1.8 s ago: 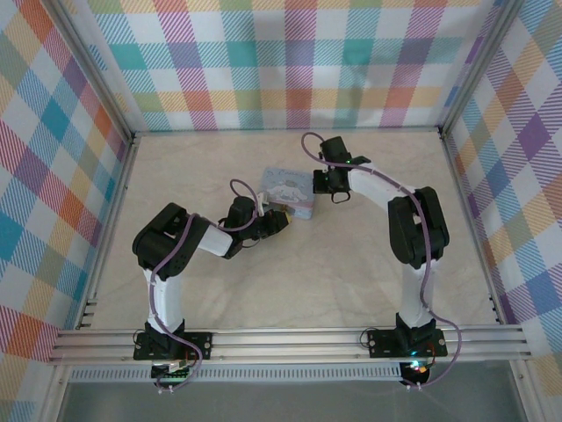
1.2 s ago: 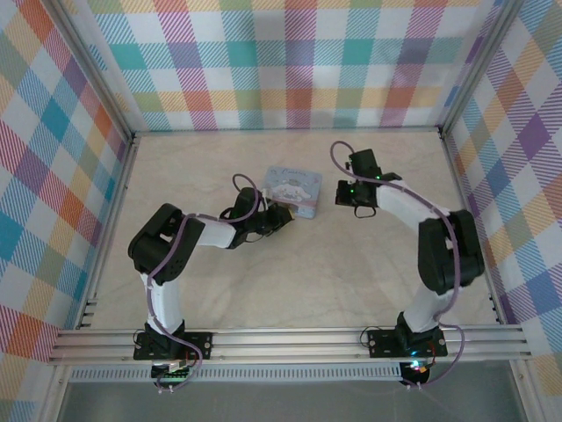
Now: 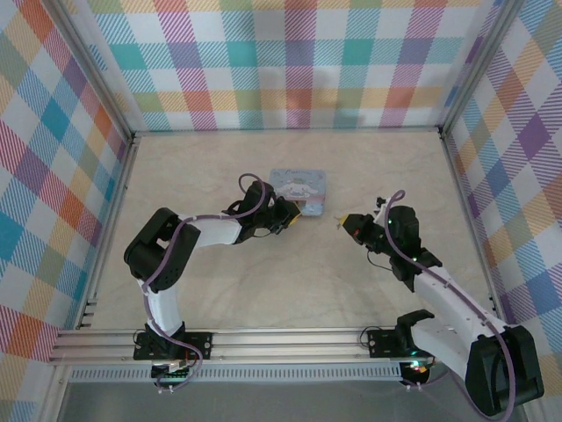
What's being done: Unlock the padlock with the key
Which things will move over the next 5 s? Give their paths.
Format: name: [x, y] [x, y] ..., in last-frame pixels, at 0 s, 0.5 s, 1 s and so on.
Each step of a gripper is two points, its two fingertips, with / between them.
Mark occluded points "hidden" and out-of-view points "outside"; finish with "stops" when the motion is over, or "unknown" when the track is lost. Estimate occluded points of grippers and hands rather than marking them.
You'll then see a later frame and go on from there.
small silver key: [337, 219] [336, 204] [349, 185] [350, 209] [340, 217] [326, 217] [314, 217] [310, 212] stops
robot's right gripper: [342, 219]/[342, 220] [341, 209]/[341, 209] [354, 183]/[354, 183] [353, 210]/[353, 210] [338, 222]/[338, 222] [323, 223]/[324, 223] [317, 217]/[317, 217] [314, 211]/[314, 211] stops

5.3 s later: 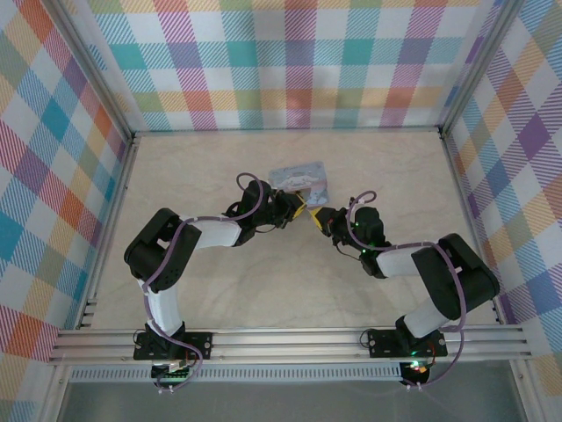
light blue cartoon tin box: [299, 187] [301, 187] [301, 188] [300, 188] [299, 187] [299, 186] [301, 186] [301, 186] [300, 186] [302, 192] [303, 198]
small blue padlock: [304, 204] [306, 206] [306, 206] [305, 205] [304, 204] [304, 203] [306, 204] [306, 205] [306, 205] [306, 212] [306, 218]
small silver key: [309, 210] [310, 213] [310, 211] [309, 209] [307, 208] [307, 207] [308, 207] [308, 208] [308, 208] [308, 218] [306, 226]
robot's left gripper: [304, 206]/[305, 204] [305, 207]/[306, 205] [306, 207]/[307, 205] [305, 207]/[306, 205] [305, 204]/[305, 202] [305, 203]/[305, 201] [306, 203]/[307, 201] [307, 206]/[308, 205] [307, 206]/[308, 205] [308, 214]/[308, 212] [304, 218]/[305, 217]
robot's right gripper: [313, 212]/[313, 212] [312, 214]/[312, 214] [313, 213]/[313, 213] [312, 212]/[312, 212] [309, 211]/[309, 212] [309, 209]/[309, 209] [311, 208]/[311, 208] [309, 209]/[309, 209] [309, 209]/[309, 210] [315, 209]/[316, 214] [327, 229]/[332, 234]

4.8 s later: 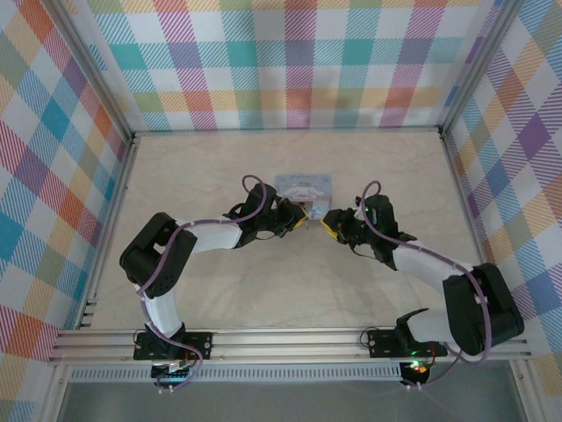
light blue cartoon tin box: [303, 197] [303, 199] [303, 199] [303, 199] [303, 199] [301, 198] [306, 199] [306, 201] [306, 206] [302, 209] [301, 210]
robot's left gripper: [305, 217]/[306, 216] [304, 220]/[305, 219] [304, 219]/[305, 218] [304, 219]/[305, 218] [305, 218]/[306, 217] [304, 218]/[305, 217] [294, 231]/[300, 223] [277, 216]/[284, 209] [265, 201]/[274, 194] [269, 201]/[278, 194] [269, 203]/[278, 196]
robot's right gripper: [321, 219]/[325, 225] [324, 230]/[332, 232] [310, 232]/[321, 230] [303, 228]/[313, 225] [302, 227]/[310, 224] [305, 226]/[305, 225] [305, 237]/[306, 237] [308, 241]/[308, 241] [310, 245]/[310, 245] [303, 249]/[303, 248] [299, 247]/[299, 247]

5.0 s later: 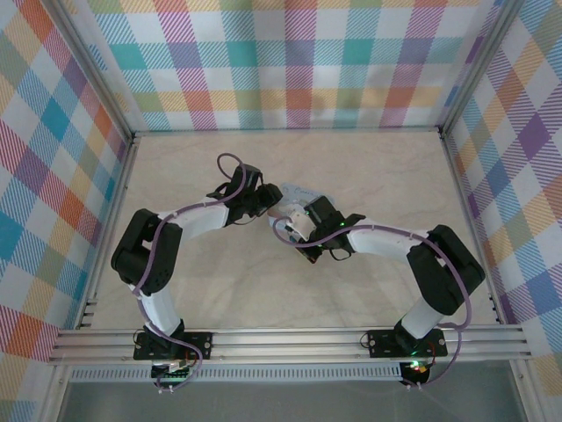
light blue cartoon tin box: [301, 210] [300, 209] [300, 208] [299, 208] [298, 207] [298, 206] [298, 205] [297, 201] stops
robot's left gripper: [269, 203]/[278, 196] [270, 202]/[278, 195] [269, 201]/[278, 195] [268, 201]/[276, 194] [264, 203]/[272, 196] [265, 203]/[273, 196] [263, 202]/[271, 195] [263, 200]/[271, 193] [261, 199]/[269, 192] [264, 196]/[271, 190] [260, 194]/[268, 188]
robot's right gripper: [299, 247]/[299, 247] [296, 244]/[296, 244] [299, 240]/[299, 240] [294, 241]/[294, 241] [295, 236]/[295, 236] [289, 238]/[289, 238] [291, 236]/[291, 236] [290, 231]/[290, 231] [292, 227]/[292, 226] stops

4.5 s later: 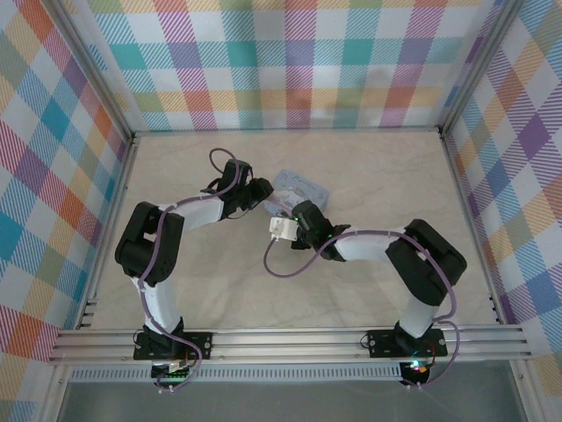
light blue cartoon tin box: [296, 198] [295, 199] [295, 201] [295, 202] [298, 199] [299, 199] [300, 197] [303, 195] [306, 193] [316, 194] [318, 194]
robot's left gripper: [264, 196]/[271, 191] [261, 194]/[268, 188] [254, 188]/[262, 181] [256, 196]/[261, 192] [265, 190]/[269, 187] [265, 190]/[269, 187] [266, 189]/[270, 186] [266, 185]/[270, 182] [271, 185]/[275, 182] [276, 194]/[282, 191] [256, 202]/[264, 197]
robot's right gripper: [289, 225]/[289, 225] [288, 226]/[288, 225] [291, 230]/[291, 230] [291, 231]/[292, 231] [284, 230]/[284, 230] [286, 228]/[286, 228] [288, 225]/[288, 225] [292, 218]/[292, 218] [295, 205]/[295, 205] [290, 211]/[290, 211] [285, 207]/[285, 207]

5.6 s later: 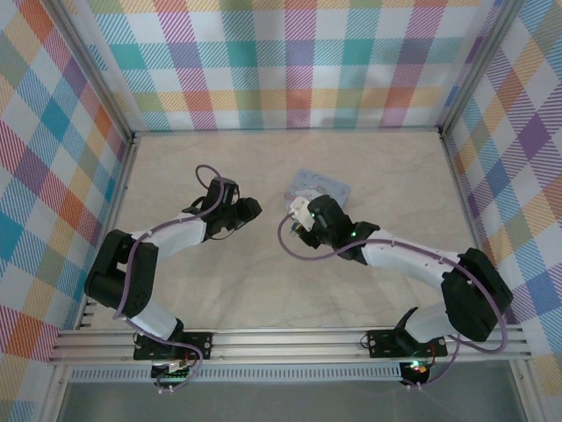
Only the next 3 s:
robot's left gripper: [250, 216]/[259, 210] [251, 222]/[260, 216] [252, 222]/[260, 216] [247, 217]/[259, 209] [234, 201]/[261, 190] [173, 198]/[206, 188] [167, 217]/[198, 211]
robot's right gripper: [301, 225]/[307, 218] [311, 220]/[318, 216] [315, 208]/[324, 204] [320, 202]/[336, 196] [334, 204]/[364, 199] [376, 197]/[409, 203] [379, 206]/[410, 210]

